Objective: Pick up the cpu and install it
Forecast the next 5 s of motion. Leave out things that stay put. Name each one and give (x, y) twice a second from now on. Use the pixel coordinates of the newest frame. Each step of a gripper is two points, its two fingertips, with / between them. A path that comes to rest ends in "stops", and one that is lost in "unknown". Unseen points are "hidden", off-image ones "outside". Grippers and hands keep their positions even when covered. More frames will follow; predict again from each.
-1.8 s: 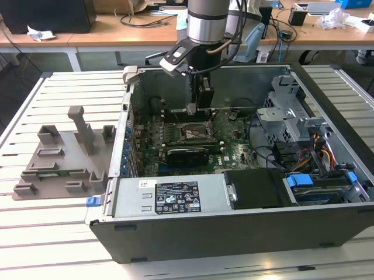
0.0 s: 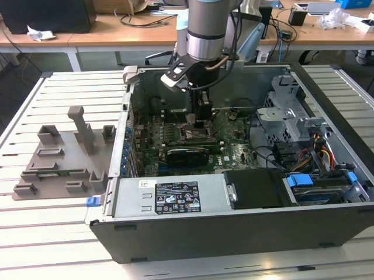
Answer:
silver square CPU: (196, 118) (196, 124) (196, 127) stops
gripper: (201, 128)/(198, 117) (200, 133)/(198, 122) (200, 136)/(198, 125) stops

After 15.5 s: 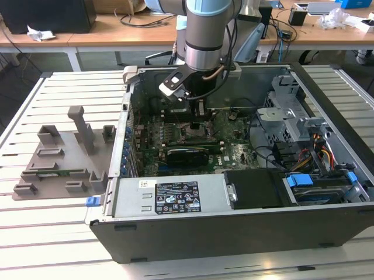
gripper: (197, 128)/(197, 128) (197, 129)/(197, 129) (197, 131)/(197, 130) (198, 132)/(198, 132) (202, 132)/(202, 132) (203, 122)/(203, 122) (205, 106)/(205, 106) (205, 105)/(205, 105) (205, 105)/(205, 105) (205, 105)/(205, 105) (210, 105)/(210, 105)

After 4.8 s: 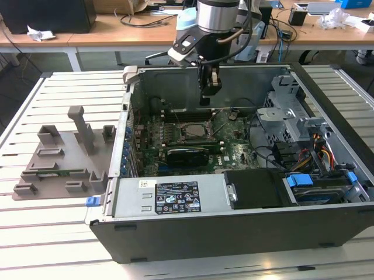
gripper: (208, 105)/(207, 105) (213, 105)/(213, 105) (222, 105)/(222, 105) (227, 105)/(227, 105) (233, 105)/(233, 104) (237, 104)/(237, 104) (240, 106)/(240, 106) (239, 111)/(239, 111) (238, 113)/(238, 113) (238, 115)/(238, 115) (237, 116)/(237, 116)

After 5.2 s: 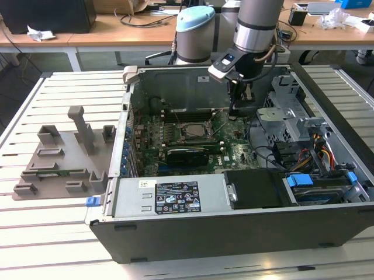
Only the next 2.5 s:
gripper: (236, 116)/(236, 116) (234, 116)/(234, 116) (230, 116)/(230, 116) (225, 116)/(225, 116) (223, 116)/(223, 116) (220, 116)/(220, 116)

